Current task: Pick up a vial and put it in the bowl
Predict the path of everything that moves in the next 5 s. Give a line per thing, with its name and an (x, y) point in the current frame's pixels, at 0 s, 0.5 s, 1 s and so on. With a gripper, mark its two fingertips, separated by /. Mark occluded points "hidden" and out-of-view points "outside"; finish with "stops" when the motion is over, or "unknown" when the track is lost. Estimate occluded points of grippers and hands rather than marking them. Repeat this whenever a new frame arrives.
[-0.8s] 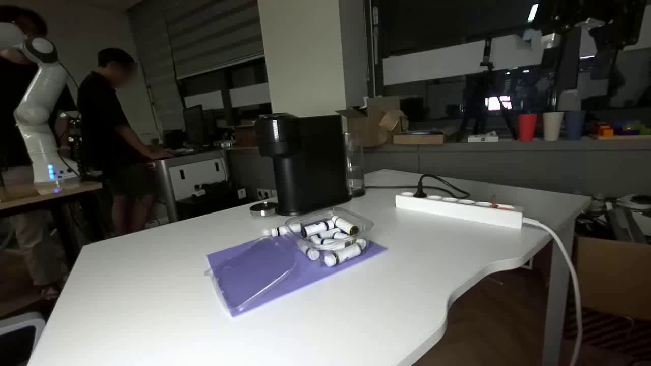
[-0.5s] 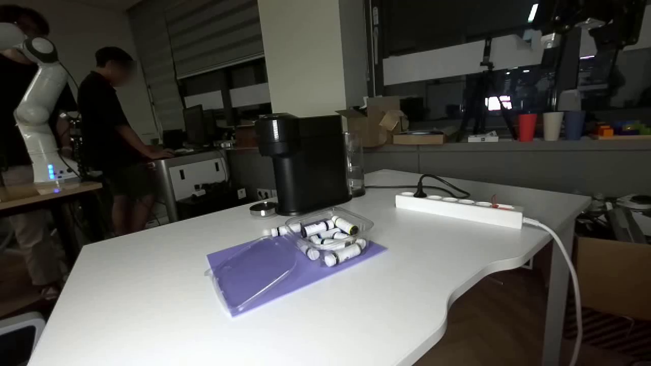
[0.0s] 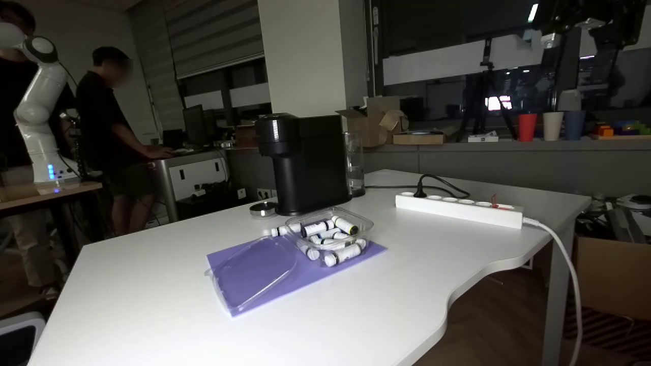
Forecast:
gripper: (597, 76)/(552, 68) (548, 88)/(511, 83) (434, 127)/(413, 136) (386, 149)/(372, 164) (386, 147)/(372, 163) (386, 147)/(372, 163) (359, 160)/(350, 179) (320, 179)/(317, 200) (299, 189)/(298, 208) (298, 195)/(294, 209) (295, 212)/(291, 225)

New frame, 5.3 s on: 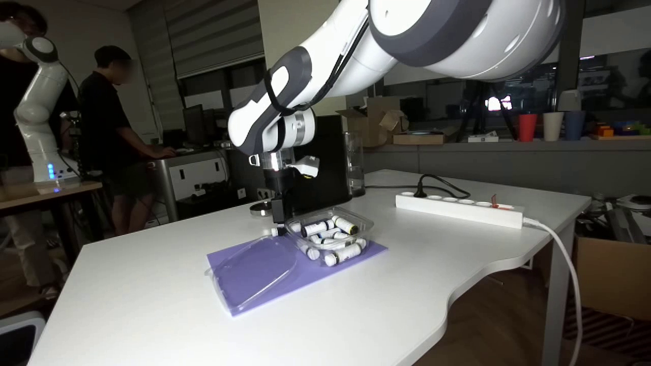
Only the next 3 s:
white vial: (282, 230) (282, 229) (279, 210) (290, 183) (314, 179) (340, 195) (343, 229)
gripper: (289, 221)/(285, 235) (284, 227)/(282, 234) (281, 210)/(280, 214) (287, 179)/(285, 182) (311, 176)/(309, 177) (339, 195)/(338, 193) (347, 201)/(343, 196)

